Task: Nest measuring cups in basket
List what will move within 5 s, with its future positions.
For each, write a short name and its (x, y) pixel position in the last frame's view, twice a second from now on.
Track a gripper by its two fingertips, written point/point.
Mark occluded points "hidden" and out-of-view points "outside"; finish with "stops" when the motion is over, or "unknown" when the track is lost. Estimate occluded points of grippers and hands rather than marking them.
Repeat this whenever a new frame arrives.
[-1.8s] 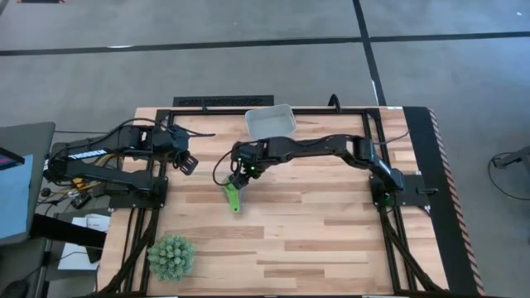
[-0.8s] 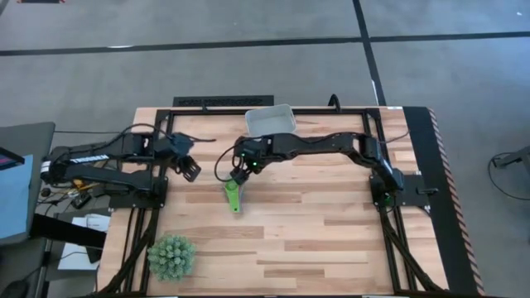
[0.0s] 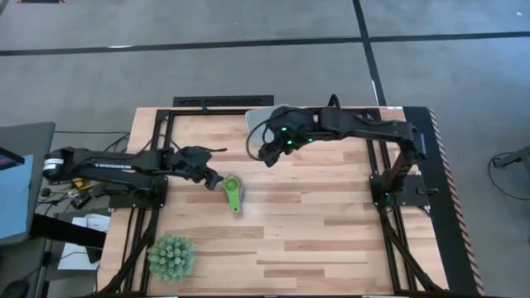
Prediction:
nested measuring cups with green top cup: (234, 191) (234, 192) (242, 194) (245, 191) (252, 177) (265, 137) (273, 119) (275, 121) stops
robot's left gripper: (215, 172)/(223, 178) (225, 178)/(232, 185) (230, 185)/(235, 190) (235, 183)/(237, 185) (249, 166)/(252, 169) (258, 117)/(262, 119) (257, 108)/(262, 107) (258, 115)/(263, 114) (258, 120)/(262, 119) (256, 115)/(261, 114) (266, 105)/(268, 107)
robot's right gripper: (258, 157)/(269, 148) (265, 164)/(276, 154) (268, 169)/(279, 159) (276, 166)/(287, 155) (303, 156)/(315, 145) (319, 155)/(332, 144) (330, 152)/(343, 142) (339, 148)/(352, 137) (340, 146)/(352, 135) (337, 141)/(351, 130) (304, 145)/(311, 135)

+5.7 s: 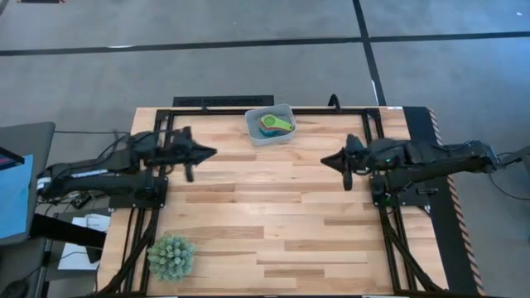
robot's left gripper: (218, 149)/(218, 149) (205, 167)/(205, 167) (203, 173)/(203, 173) (207, 179)/(207, 179) (209, 170)/(209, 170) stops
robot's right gripper: (321, 162)/(321, 161) (322, 167)/(322, 167) (329, 168)/(329, 168) (332, 174)/(332, 173) (331, 175)/(331, 173) (336, 150)/(336, 150) stops

